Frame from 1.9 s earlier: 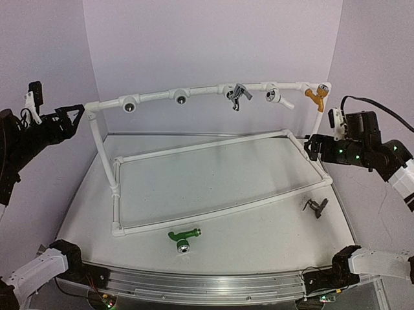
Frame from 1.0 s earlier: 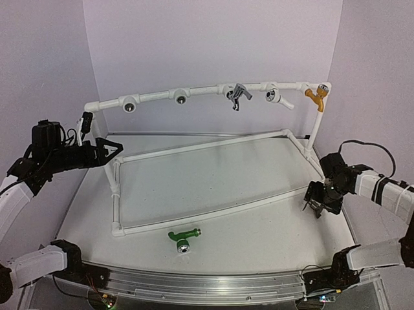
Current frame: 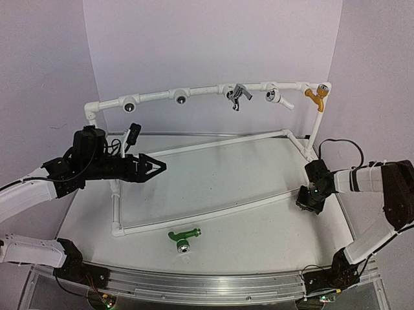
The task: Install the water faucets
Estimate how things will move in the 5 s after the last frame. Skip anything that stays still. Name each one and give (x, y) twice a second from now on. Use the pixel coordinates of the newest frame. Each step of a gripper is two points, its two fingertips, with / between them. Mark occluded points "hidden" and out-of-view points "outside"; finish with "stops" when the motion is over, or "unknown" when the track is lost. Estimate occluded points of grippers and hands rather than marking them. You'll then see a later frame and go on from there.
dark gray metal lever faucet: (311, 203) (280, 190) (233, 184) (202, 201) (195, 209) (196, 219) (192, 190) (194, 175) (199, 173) (197, 170) (202, 160)
left gripper: (166, 164)/(166, 168) (178, 165)/(178, 169) (187, 172)/(194, 183) (184, 177)/(186, 205) (188, 196)/(183, 222) (186, 211)/(182, 219) (175, 190)/(174, 197) (174, 179)/(174, 187) (178, 179)/(178, 187) (177, 178)/(177, 186) (149, 153)/(151, 157)
right gripper: (299, 205)/(307, 209) (274, 197)/(278, 197) (236, 195)/(237, 191) (210, 216)/(208, 211) (205, 225)/(202, 220) (210, 231)/(207, 225) (212, 212)/(214, 194) (200, 198)/(205, 178) (188, 189)/(190, 180) (184, 185)/(185, 178) (191, 171)/(193, 165)

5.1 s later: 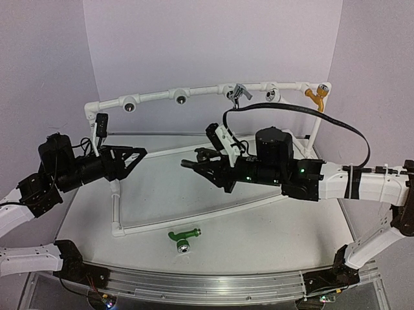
dark gray metal lever faucet: (203, 159) (196, 137) (185, 123) (180, 119) (179, 116) (178, 114) (177, 112) (177, 111) (179, 109) (181, 107) (185, 106)
left gripper: (145, 149)/(147, 153) (118, 150)/(120, 154) (105, 144)/(107, 147) (103, 138)/(106, 141) (102, 135)/(106, 138) (102, 132)/(106, 134) (98, 132)/(103, 134) stops
right gripper: (192, 169)/(195, 163) (191, 143)/(195, 138) (184, 126)/(189, 122) (180, 120)/(186, 116) (180, 117)/(186, 114) (179, 114)/(186, 111) (179, 112)/(185, 109) stops

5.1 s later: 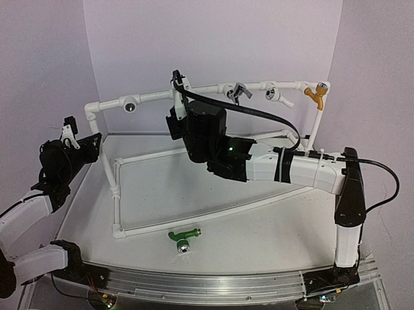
dark gray metal lever faucet: (185, 105) (190, 103) (193, 104) (194, 107) (196, 109) (199, 111) stops
left gripper: (97, 134)/(102, 135) (100, 144)/(105, 146) (104, 139)/(108, 141) (104, 128)/(107, 130) (105, 127)/(108, 130) (104, 128)/(107, 130) (104, 128)/(107, 130) (105, 131)/(108, 134) stops
right gripper: (179, 108)/(188, 108) (182, 105)/(191, 107) (184, 103)/(191, 107) (187, 101)/(190, 108) (191, 102)/(191, 110) (195, 105)/(193, 114) (198, 104)/(200, 121) (196, 135)/(207, 147) (193, 158)/(211, 156) (191, 126)/(210, 120) (188, 113)/(202, 108)

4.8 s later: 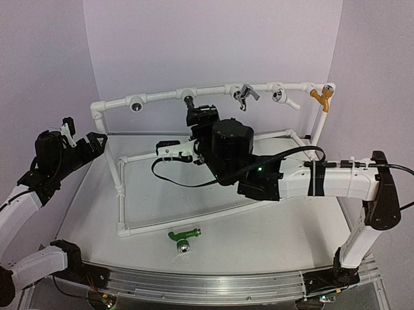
dark gray metal lever faucet: (200, 111) (200, 111) (199, 112) (197, 113) (194, 115) (190, 117) (188, 116) (187, 114) stops
right gripper: (189, 113)/(204, 108) (188, 112)/(197, 106) (186, 111)/(195, 104) (185, 110)/(193, 103) (184, 109)/(193, 103) (185, 108)/(195, 106) (189, 105)/(197, 108) (190, 103)/(199, 107) (179, 117)/(199, 116) (188, 141)/(201, 116) (185, 126)/(193, 104)

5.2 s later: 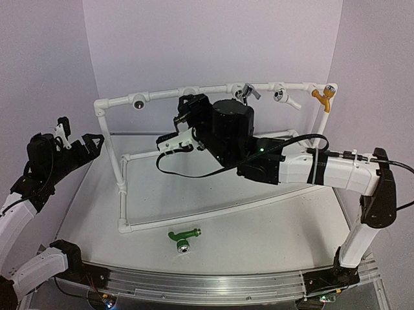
dark gray metal lever faucet: (187, 113) (186, 112) (182, 109) (188, 105) (194, 105) (195, 105) (195, 105) (195, 105) (195, 105) (193, 107) (190, 109)
left gripper: (102, 134)/(104, 138) (101, 137)/(104, 140) (101, 138)/(103, 141) (100, 137)/(103, 141) (99, 137)/(102, 140) (100, 136)/(102, 139) (102, 136)/(106, 139) (104, 130)/(110, 133) (104, 127)/(111, 128) (99, 129)/(108, 130) (95, 131)/(104, 132)
right gripper: (180, 112)/(188, 98) (182, 112)/(191, 103) (182, 109)/(191, 104) (184, 106)/(193, 105) (185, 102)/(195, 108) (182, 112)/(196, 116) (186, 132)/(194, 122) (192, 124)/(197, 93) (187, 117)/(186, 90) (182, 115)/(182, 100) (178, 114)/(185, 104)

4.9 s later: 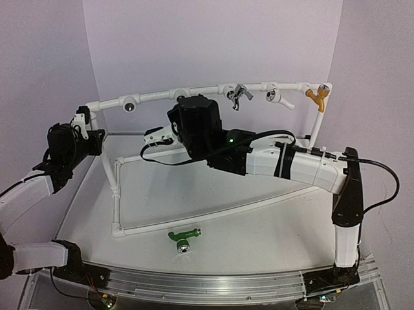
dark gray metal lever faucet: (191, 108) (188, 113) (185, 117) (183, 120) (183, 120) (183, 120) (182, 120) (177, 119) (179, 110) (192, 106) (192, 106)
right gripper: (178, 114)/(184, 104) (178, 110)/(186, 106) (181, 104)/(188, 109) (181, 130)/(198, 116) (197, 141)/(199, 110) (194, 136)/(191, 109) (181, 127)/(180, 111) (177, 120)/(180, 110) (178, 113)/(185, 108) (182, 109)/(193, 116) (185, 160)/(203, 151)

